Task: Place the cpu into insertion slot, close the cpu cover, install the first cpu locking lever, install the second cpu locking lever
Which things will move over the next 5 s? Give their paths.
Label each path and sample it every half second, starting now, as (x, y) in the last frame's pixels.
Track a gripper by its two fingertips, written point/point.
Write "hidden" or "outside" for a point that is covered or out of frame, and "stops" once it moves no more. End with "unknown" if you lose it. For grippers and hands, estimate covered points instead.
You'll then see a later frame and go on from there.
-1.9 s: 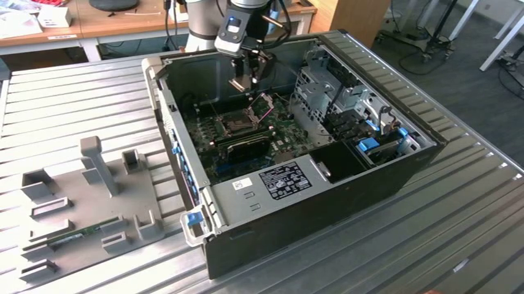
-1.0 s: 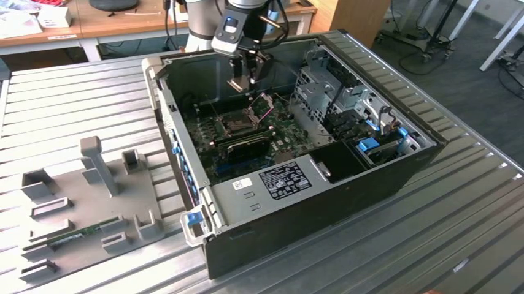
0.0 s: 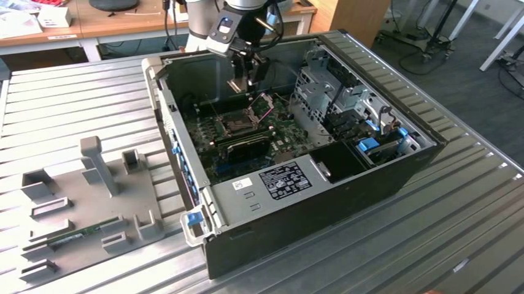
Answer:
silver cpu chip: (238, 85) (238, 86) (238, 86) (238, 87) (238, 88) (237, 90) (237, 92) (237, 94) (237, 96) stops
gripper: (251, 91)/(241, 80) (251, 92)/(242, 81) (251, 94)/(242, 82) (250, 95)/(241, 83) (250, 95)/(241, 83) (250, 96)/(241, 84) (250, 98)/(241, 86) (249, 100)/(241, 89) (249, 102)/(241, 91) stops

